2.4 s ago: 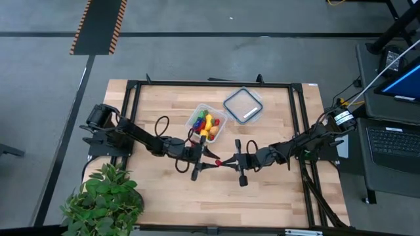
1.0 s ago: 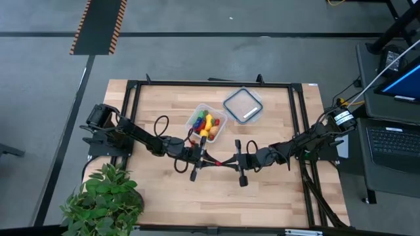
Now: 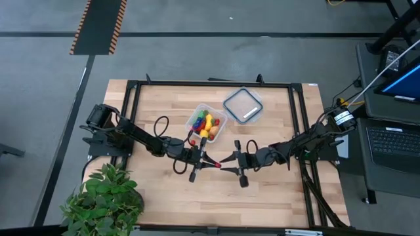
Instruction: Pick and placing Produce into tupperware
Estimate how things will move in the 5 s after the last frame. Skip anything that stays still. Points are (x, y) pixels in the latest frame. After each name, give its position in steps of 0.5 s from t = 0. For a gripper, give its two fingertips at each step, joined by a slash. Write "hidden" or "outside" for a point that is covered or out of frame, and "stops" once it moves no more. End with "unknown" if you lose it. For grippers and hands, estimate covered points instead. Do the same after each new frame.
red toy berry: (218, 165) (212, 157) (206, 149) (196, 145) (191, 138) (194, 132) (198, 129) hidden hidden hidden hidden
robot's left gripper: (219, 166)/(219, 166) (218, 159)/(218, 160) (211, 152)/(211, 153) (196, 146)/(196, 146) (193, 138)/(193, 138) (196, 131)/(196, 131) (206, 122)/(206, 122) (211, 119)/(211, 119) (207, 118)/(207, 118) (206, 120)/(206, 120) (205, 116)/(205, 118)
robot's right gripper: (220, 170)/(219, 163) (221, 165)/(220, 156) (222, 165)/(222, 156) (222, 166)/(222, 157) (222, 166)/(222, 157) (222, 165)/(222, 156) (220, 155)/(221, 146) (218, 145)/(220, 137) stops

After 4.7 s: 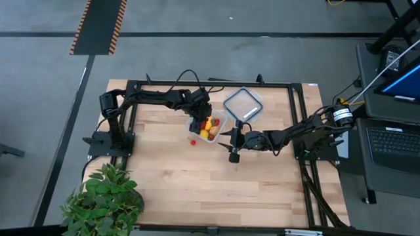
robot's left gripper: (206, 119)/(206, 120) (205, 113)/(205, 117) (209, 115)/(208, 121) (210, 117)/(210, 121) (194, 133)/(194, 136) (185, 149)/(185, 151) (186, 151)/(187, 153) (188, 146)/(191, 151) (193, 144)/(195, 151) (193, 141)/(195, 149) (194, 139)/(196, 147)

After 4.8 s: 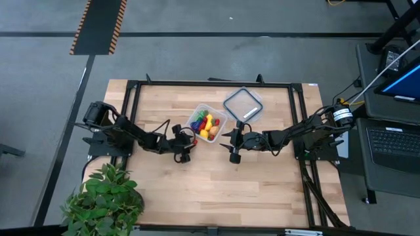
red cherry tomato: (195, 142) (194, 142) (194, 142) (217, 175) (239, 207) (253, 226) (253, 226) (253, 226) (253, 226) hidden hidden
robot's left gripper: (194, 138)/(196, 145) (194, 139)/(196, 146) (195, 140)/(196, 146) (196, 144)/(196, 144) (196, 145)/(196, 145) (196, 144)/(196, 145) (205, 153)/(205, 154) (206, 155)/(205, 160) (206, 158)/(204, 164) (201, 172)/(199, 179) (198, 180)/(195, 186)
robot's right gripper: (220, 144)/(221, 136) (220, 144)/(221, 136) (220, 144)/(221, 136) (220, 144)/(222, 136) (220, 144)/(222, 136) (222, 149)/(222, 141) (239, 151)/(240, 142) (250, 172)/(252, 164) (255, 201)/(257, 195) (247, 228)/(249, 225) (250, 233)/(251, 232)

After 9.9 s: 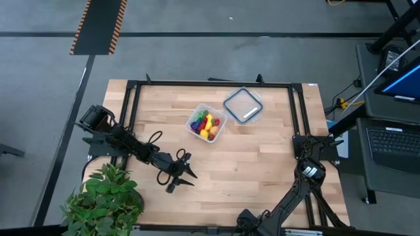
robot's right gripper: (248, 234)/(257, 226) (248, 233)/(256, 226) (247, 234)/(255, 226) (244, 232)/(253, 223) outside/(253, 227) (245, 232)/(254, 224) (243, 230)/(251, 222) (243, 231)/(252, 223) (244, 229)/(253, 221) (245, 228)/(252, 222) (247, 225)/(249, 224)

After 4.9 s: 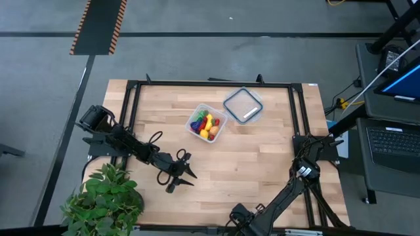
red cherry tomato: hidden hidden hidden hidden hidden (256, 226) (255, 222) (251, 208) (248, 203) stops
robot's right gripper: (248, 225)/(249, 224) (249, 220)/(249, 220) (249, 215)/(250, 214) (251, 235)/(251, 235) outside (257, 235)/(257, 235) (256, 230)/(256, 230) (248, 208)/(248, 208) (247, 210)/(247, 210) (247, 215)/(248, 215) (243, 215)/(247, 207)

